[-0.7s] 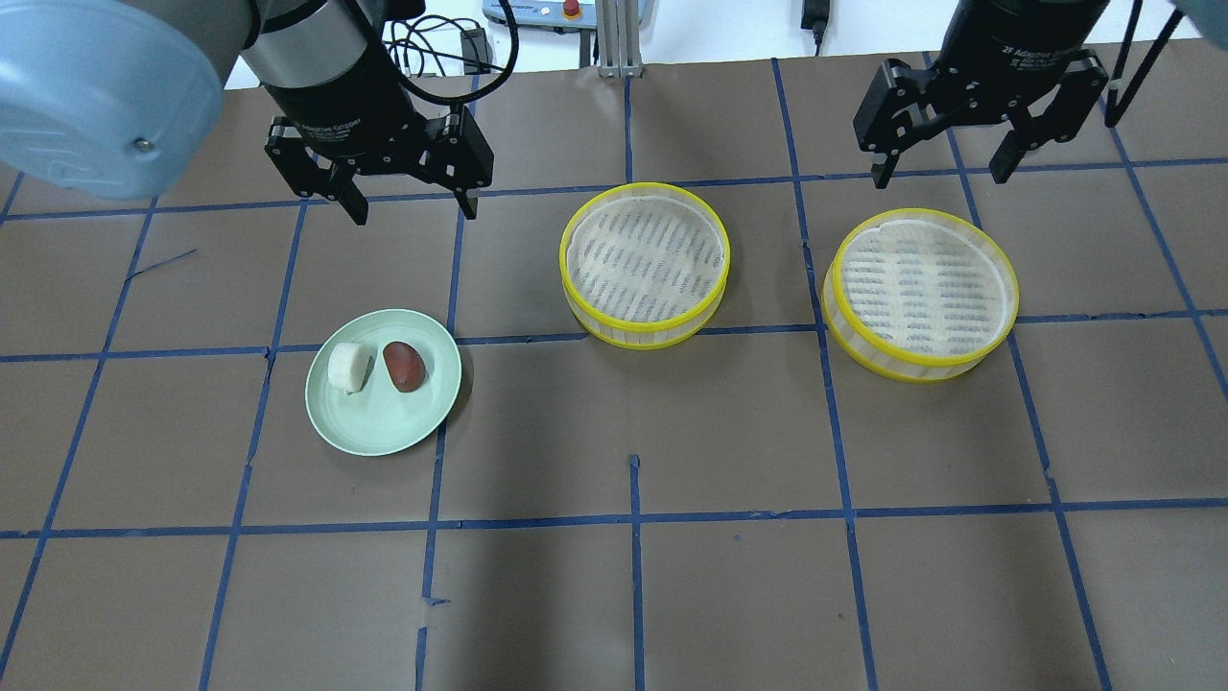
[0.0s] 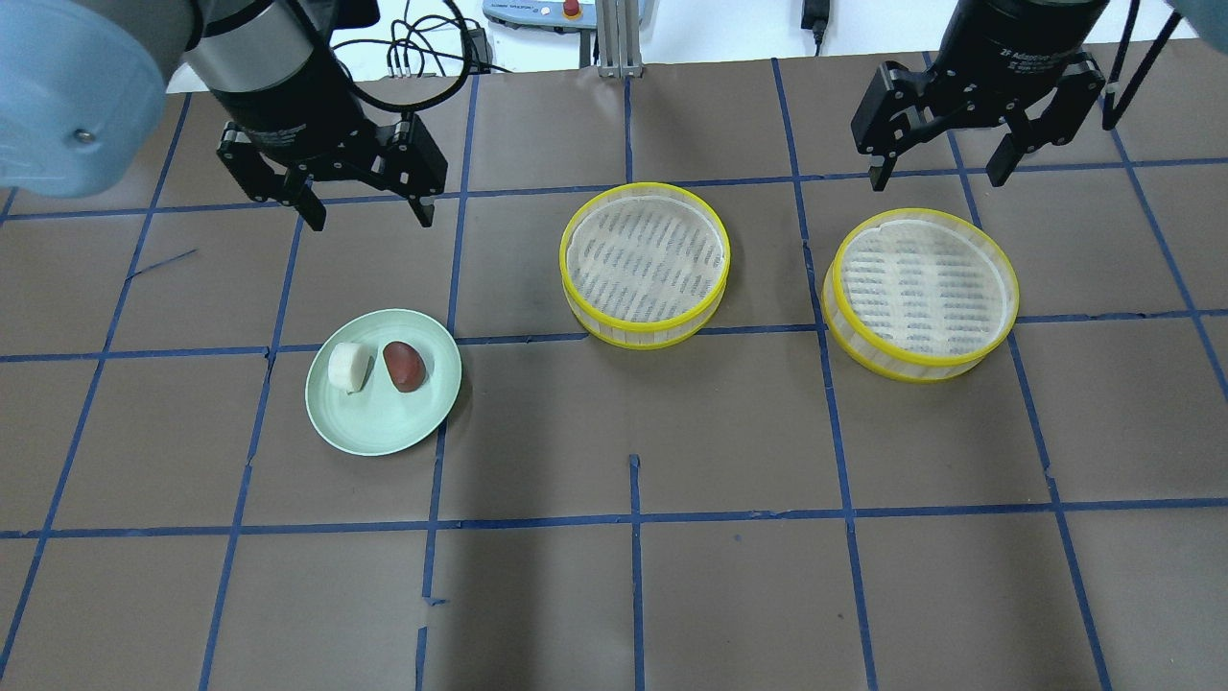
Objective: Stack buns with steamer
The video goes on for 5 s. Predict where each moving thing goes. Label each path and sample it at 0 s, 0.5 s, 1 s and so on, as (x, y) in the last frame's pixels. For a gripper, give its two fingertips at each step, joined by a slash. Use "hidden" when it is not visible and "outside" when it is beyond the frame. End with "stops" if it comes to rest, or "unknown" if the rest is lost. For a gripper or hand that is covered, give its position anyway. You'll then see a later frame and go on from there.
white bun: (349, 367) (349, 367) (349, 366) (348, 366) (347, 365) (419, 292) (551, 255) (615, 275) (623, 286) stops
yellow-rimmed steamer basket: (921, 294) (921, 294) (921, 294) (921, 294) (921, 294) (921, 294) (921, 294) (921, 294) (921, 294) (924, 278) (927, 261)
robot's left gripper: (327, 225)/(425, 221) (268, 285)/(349, 283) (289, 337)/(356, 338) (310, 366)/(366, 366) (334, 366)/(348, 366) (398, 301)/(403, 299) (563, 254)/(567, 249) (603, 253)/(624, 224) (584, 262)/(626, 206) (472, 281)/(534, 254) (372, 330)/(437, 324)
robot's right gripper: (879, 182)/(988, 178) (878, 187)/(986, 184) (877, 190)/(985, 186) (878, 191)/(985, 187) (879, 192)/(986, 188) (935, 161)/(1039, 156) (1018, 175)/(1106, 172) (985, 246)/(1059, 242) (972, 286)/(1036, 283) (993, 291)/(1010, 291) (1009, 244)/(1016, 244)

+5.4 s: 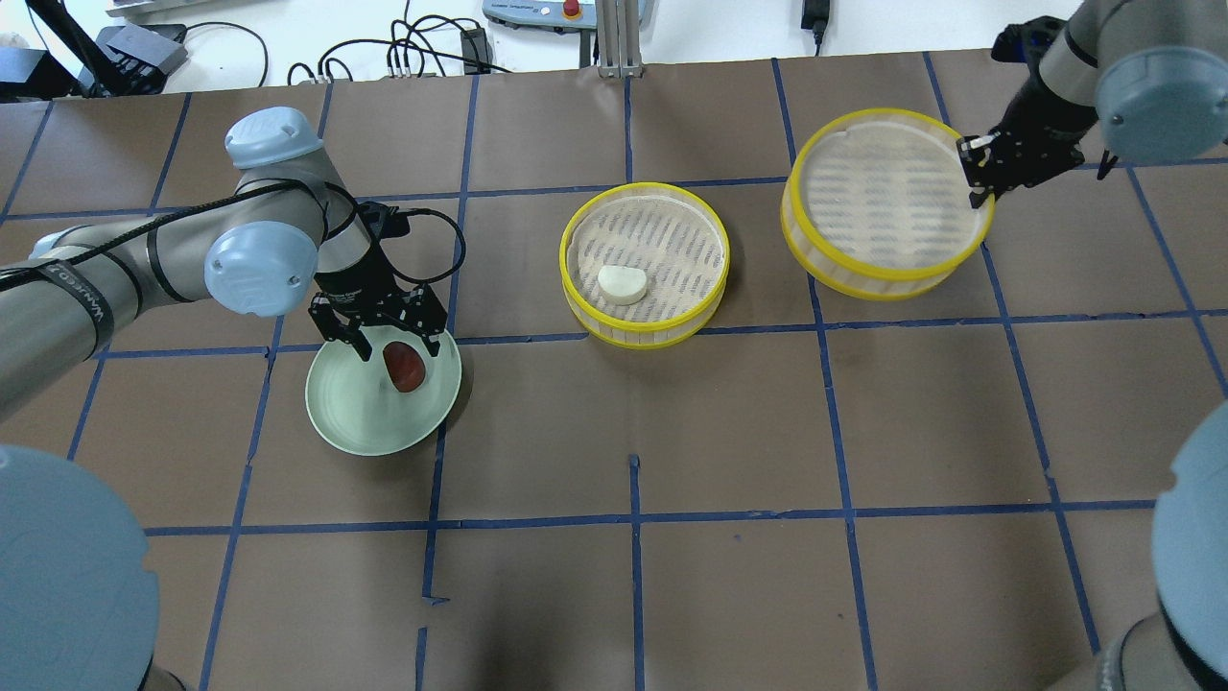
reddish-brown bun: (403, 365) (399, 368) (435, 333) (476, 294) (526, 253) (581, 211) (612, 189) (624, 191) (662, 196) stops
yellow-rimmed steamer basket: (888, 203) (726, 184) (679, 204) (646, 228) (636, 235) stops
robot's left gripper: (374, 361)/(435, 357) (391, 369)/(418, 367) (410, 342)/(418, 339) (501, 268)/(507, 259) (558, 206)/(561, 192) (607, 197)/(611, 177) (611, 198)/(615, 176) (603, 213)/(612, 166) (596, 218)/(608, 161) (518, 248)/(548, 203) (414, 230)/(470, 207)
robot's right gripper: (946, 188)/(953, 189) (811, 190)/(818, 191) (740, 233)/(747, 234) (720, 251)/(726, 252) (720, 250)/(726, 252) (721, 246)/(727, 247) (727, 245)/(733, 246) (722, 247)/(739, 250) (731, 210)/(802, 220) (841, 169)/(934, 174) (883, 183)/(995, 183)

